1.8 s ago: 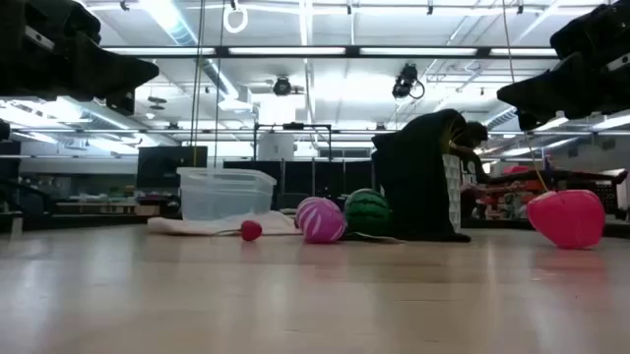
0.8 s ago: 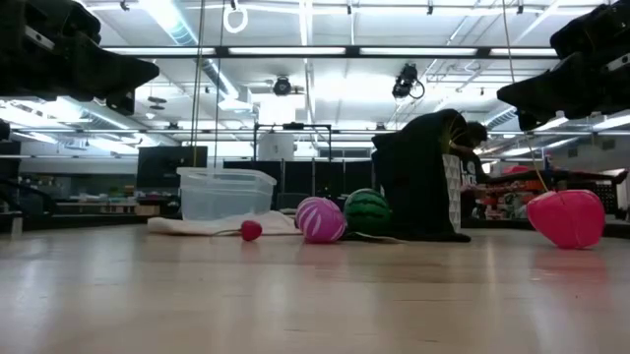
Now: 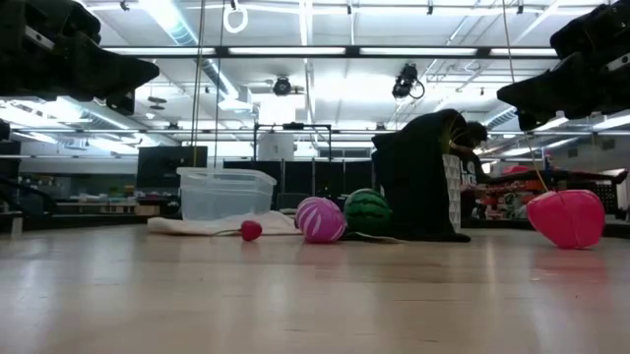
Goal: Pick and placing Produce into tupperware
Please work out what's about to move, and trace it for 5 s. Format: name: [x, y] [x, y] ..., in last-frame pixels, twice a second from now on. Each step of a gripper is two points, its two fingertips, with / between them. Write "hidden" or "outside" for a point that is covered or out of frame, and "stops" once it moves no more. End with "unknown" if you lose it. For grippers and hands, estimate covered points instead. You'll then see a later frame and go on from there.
robot's left gripper: [159, 74]/[155, 71] [158, 74]/[156, 72] [158, 74]/[156, 72] [158, 74]/[155, 71] [158, 72]/[156, 70] [158, 72]/[156, 70] [158, 73]/[156, 70] [153, 12]/[149, 8] outside outside outside
robot's right gripper: [499, 98]/[496, 100] [499, 98]/[496, 100] [499, 98]/[496, 100] [499, 98]/[496, 100] [499, 98]/[496, 100] [499, 98]/[496, 100] [499, 98]/[496, 100] [491, 49]/[489, 52] [499, 14]/[497, 19] outside outside

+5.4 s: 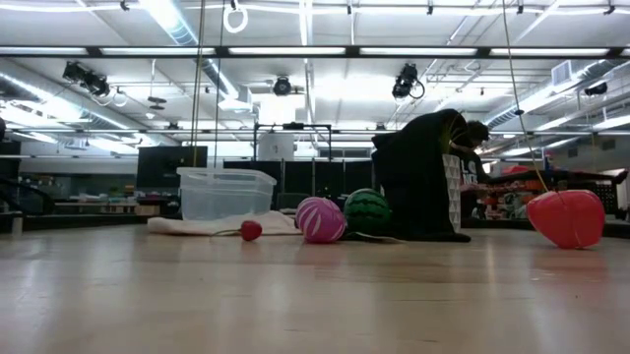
robot's left gripper: outside outside outside outside outside [277, 19]/[279, 10] [285, 41]/[286, 27] [282, 44]/[284, 30] [273, 50]/[274, 36] [258, 56]/[258, 43] [257, 57]/[256, 44]
robot's right gripper: outside outside outside outside outside outside outside/[453, 19] [513, 42]/[508, 70] [568, 94]/[549, 122] [585, 147]/[532, 169] [623, 193]/[526, 202]

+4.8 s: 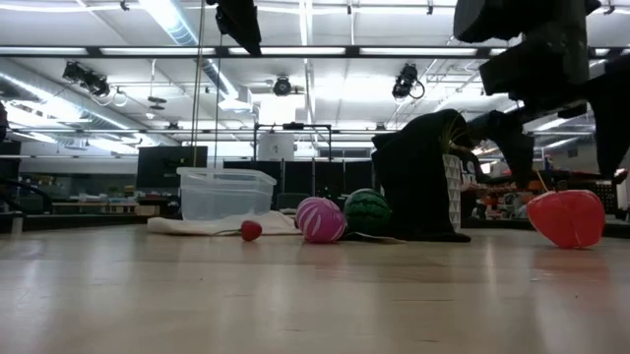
red toy apple: [566, 218] [566, 218] [565, 218] [563, 218] [546, 205] [518, 134] [490, 64] [420, 56] [339, 63] [308, 89] [285, 90]
robot's left gripper: [257, 57]/[257, 44] [256, 57]/[256, 45] [256, 57]/[255, 45] [256, 57]/[255, 45] [256, 57]/[255, 45] [255, 57]/[254, 45] [256, 57]/[253, 46] [247, 13]/[249, 1] outside outside outside
robot's right gripper: [610, 178]/[525, 191] [603, 212]/[508, 214] [619, 222]/[522, 226] [599, 223]/[525, 225] [574, 207]/[508, 207] [528, 100]/[472, 109] [504, 48]/[455, 61] [450, 44]/[411, 57] [330, 55]/[316, 66] [305, 87]/[295, 96] [275, 86]/[271, 95]

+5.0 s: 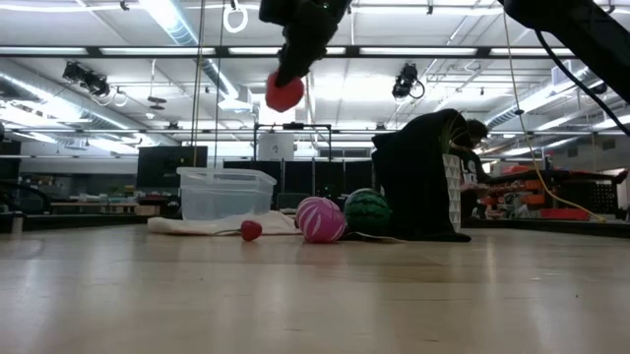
red toy apple: [285, 90] [230, 76] [226, 132] [233, 159] [230, 167] [232, 171] [239, 208] [229, 210] stops
robot's right gripper: [275, 86]/[271, 95] [217, 71]/[230, 84] [209, 133]/[222, 143] [216, 154]/[228, 159] [215, 164]/[225, 169] [218, 166]/[228, 172] [218, 167]/[229, 173] [233, 131]/[244, 140] [305, 87]/[308, 100] [340, 43]/[334, 73] [373, 109]/[362, 126]

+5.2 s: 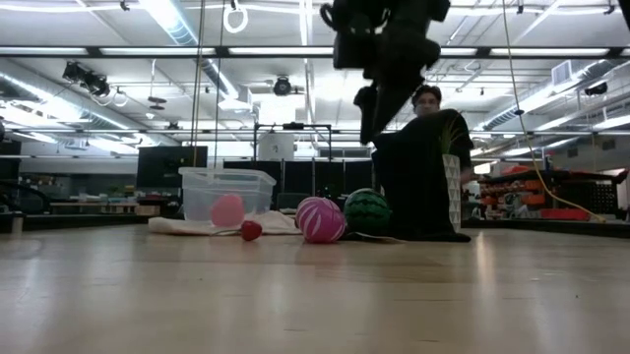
robot's right gripper: [380, 135]/[366, 147] [381, 167]/[351, 167] [360, 167]/[336, 157] [358, 166]/[334, 156] [361, 165]/[338, 159] [369, 166]/[349, 168] [357, 165]/[341, 167] [366, 178]/[348, 185] [371, 202]/[349, 203] [376, 211]/[353, 211] [373, 210]/[350, 210]

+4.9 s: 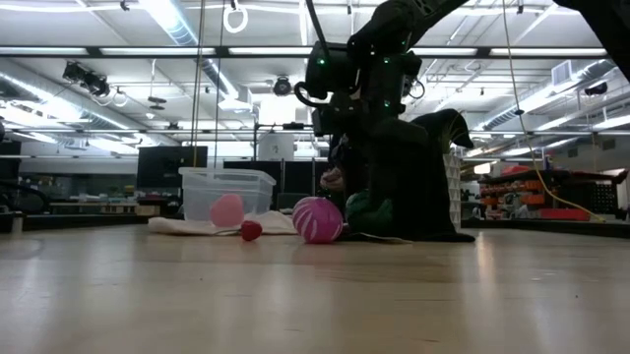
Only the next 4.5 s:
green toy watermelon: [369, 213] [369, 213] [369, 213] [369, 213] [336, 171] [264, 95] [240, 116] [216, 138] [226, 155] [222, 160]
robot's right gripper: [374, 210]/[351, 210] [372, 211]/[350, 210] [370, 210]/[351, 210] [369, 211]/[352, 209] [332, 172]/[319, 170] [247, 67]/[250, 71] [228, 107]/[238, 111] [201, 126]/[215, 131] [212, 145]/[226, 151] [207, 144]/[222, 153]

